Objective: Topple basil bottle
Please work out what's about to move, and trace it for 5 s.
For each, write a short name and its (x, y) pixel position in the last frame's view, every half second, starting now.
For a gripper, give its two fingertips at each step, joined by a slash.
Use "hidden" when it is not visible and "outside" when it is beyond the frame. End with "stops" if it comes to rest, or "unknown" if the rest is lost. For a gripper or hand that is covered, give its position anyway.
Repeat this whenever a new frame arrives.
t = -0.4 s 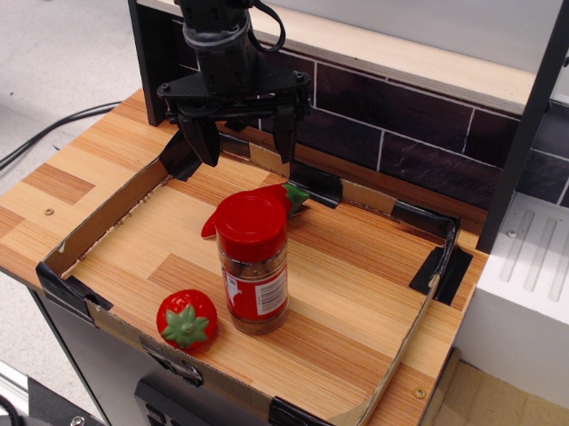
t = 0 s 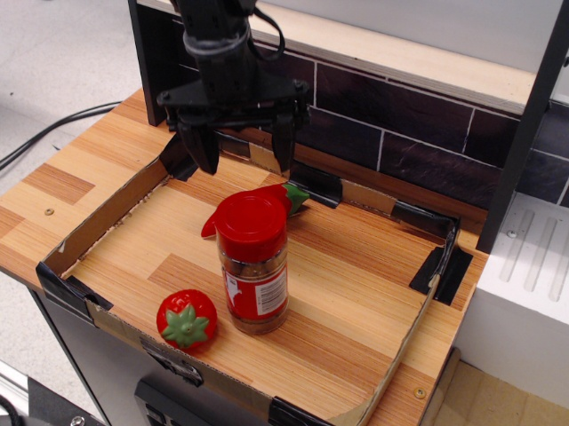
basil bottle with red cap: (253, 263) (251, 264) (248, 266) (245, 266) (240, 267) (244, 276) (263, 289) (292, 306) (308, 314) (302, 327) (322, 325)
black robot gripper: (211, 174)/(284, 171) (219, 185)/(299, 187) (227, 195)/(313, 203) (210, 196)/(295, 206) (188, 207)/(270, 218) (196, 235)/(281, 245) (218, 253)/(307, 263) (251, 265)/(343, 275) (273, 264)/(365, 276) (282, 274)/(360, 294) (306, 272)/(381, 289)

